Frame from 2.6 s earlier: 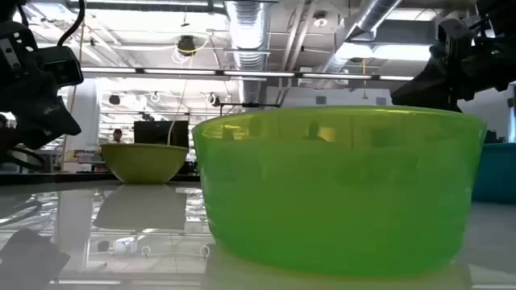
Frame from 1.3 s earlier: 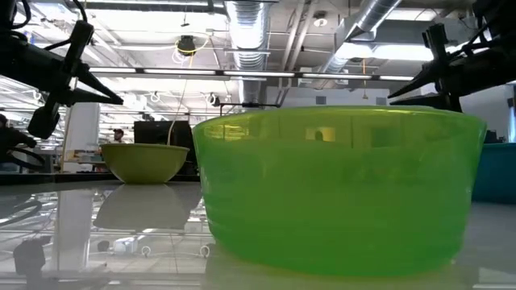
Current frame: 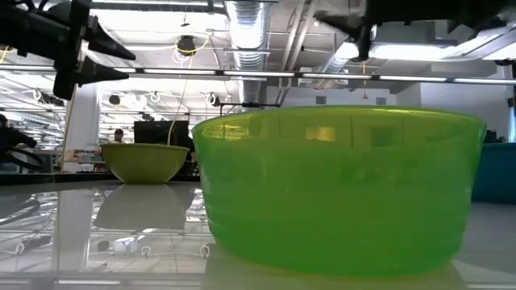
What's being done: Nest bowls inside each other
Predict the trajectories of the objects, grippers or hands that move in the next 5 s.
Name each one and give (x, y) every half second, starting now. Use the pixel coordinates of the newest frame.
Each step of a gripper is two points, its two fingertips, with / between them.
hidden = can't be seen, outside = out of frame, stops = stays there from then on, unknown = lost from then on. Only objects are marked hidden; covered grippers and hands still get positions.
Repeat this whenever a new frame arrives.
olive green bowl: (144, 164) (144, 164) (144, 164) (144, 164) (144, 164) (150, 164) (180, 163) (208, 162) (223, 161) (238, 161) (246, 161)
light blue bowl: hidden hidden hidden hidden (269, 71) (274, 39) (294, 27) (292, 41) (273, 68) (253, 95) hidden
robot's left gripper: (129, 70)/(135, 54) (128, 71)/(136, 56) (127, 71)/(135, 55) (126, 75)/(134, 63) (124, 119)/(128, 116) (146, 146)/(146, 146) (195, 166)/(195, 166) (228, 157)/(228, 157) (234, 72)/(234, 72) (199, 24)/(199, 24) (176, 19)/(176, 19)
robot's right gripper: outside/(313, 20) (308, 50)/(297, 70) (325, 157)/(309, 165) (279, 130)/(279, 131) (255, 26)/(255, 29) outside outside outside outside (245, 62)/(246, 64) (238, 140)/(238, 140)

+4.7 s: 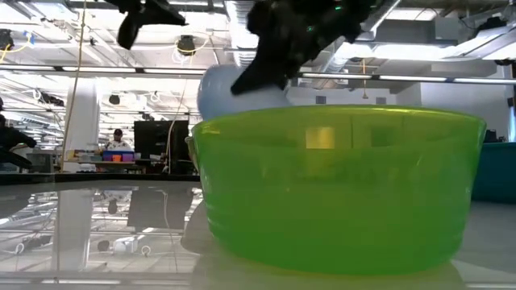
teal bowl: (500, 172) (500, 172) (500, 172) (486, 165) (453, 145) (419, 126) (367, 101) (304, 92) (264, 118) hidden hidden
robot's left gripper: (185, 22)/(185, 22) (176, 19)/(176, 19) (175, 24)/(175, 24) (172, 31)/(172, 31) (171, 34)/(171, 34) (172, 33)/(172, 33) (172, 35)/(172, 35) (177, 40)/(177, 40) (177, 40)/(177, 40) (177, 39)/(177, 39) (175, 28)/(175, 28)
robot's right gripper: (233, 92)/(234, 93) (239, 145)/(239, 145) (256, 75)/(261, 93) (429, 71)/(425, 93) outside (498, 170)/(497, 176) (344, 82)/(345, 85) (294, 56)/(294, 59) (257, 114)/(257, 115) (250, 147)/(250, 147) (245, 59)/(250, 77)

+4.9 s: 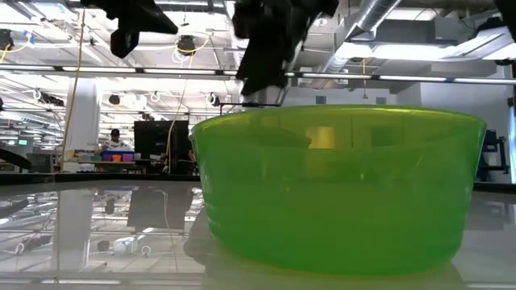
translucent green bowl: (339, 188) (339, 188) (339, 188) (378, 190) (427, 192) (427, 44) (349, 35) (289, 68) (242, 131) hidden hidden
robot's left gripper: (178, 31)/(178, 31) (171, 37)/(171, 37) (188, 71)/(191, 55) (248, 168)/(285, 94) (282, 197)/(320, 158) (369, 106)/(369, 106) (355, 29)/(355, 29) (234, 105)/(234, 105) (227, 136)/(227, 136) (229, 132)/(241, 122) (232, 60)/(241, 45)
robot's right gripper: (238, 81)/(243, 97) (306, 25)/(309, 37) (387, 4)/(387, 14) outside outside outside outside/(450, 3) (434, 4)/(428, 23) (395, 0)/(394, 18) outside/(365, 14) (312, 10)/(313, 26)

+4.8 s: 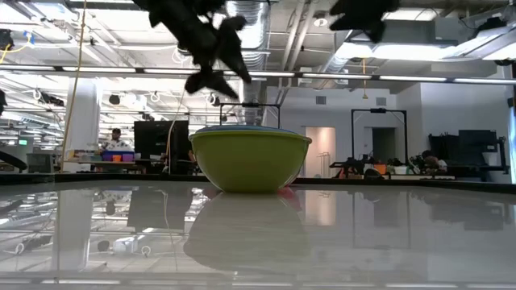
olive green bowl: (250, 161) (250, 161) (250, 161) (250, 161) (250, 161) (250, 161) (248, 161) (247, 161) (245, 161) (268, 162) (275, 163)
red bowl: (272, 174) (272, 174) (272, 174) (272, 174) (276, 172) (283, 168) (269, 155) (255, 143) (241, 130) (263, 139) (269, 142)
robot's left gripper: (238, 99)/(251, 84) (197, 24)/(204, 6) (169, 33)/(173, 11) (170, 28)/(174, 3) (168, 24)/outside (168, 25)/(173, 0) (167, 24)/outside (170, 26)/(175, 2) (174, 33)/(180, 9) stops
robot's right gripper: (331, 13)/(331, 29) (314, 26)/(314, 41) (307, 91)/(305, 102) (295, 137)/(292, 141) (300, 163)/(294, 167) (294, 174)/(292, 175) (285, 131)/(284, 133) (254, 61)/(252, 65) (247, 138)/(246, 140) (271, 155)/(270, 154) (274, 107)/(274, 119)

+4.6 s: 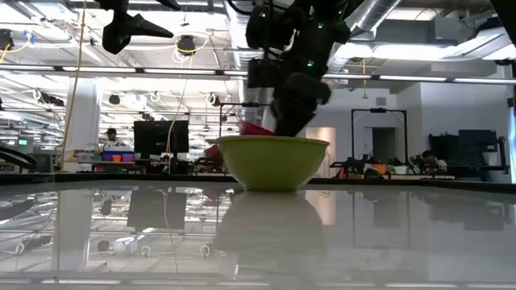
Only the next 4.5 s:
robot's left gripper: (175, 34)/(181, 10) (177, 26)/(182, 1) outside (132, 29)/(128, 3) (133, 46)/(128, 22) (136, 76)/(133, 54) (135, 89)/(133, 70) (136, 89)/(133, 77) stops
robot's right gripper: (277, 156)/(275, 155) (264, 73)/(264, 92) outside outside/(381, 5) (410, 16)/(405, 40) (429, 24)/(418, 48) (426, 45)/(418, 64) (422, 68)/(416, 82) (420, 74)/(415, 83) (426, 70)/(419, 80)

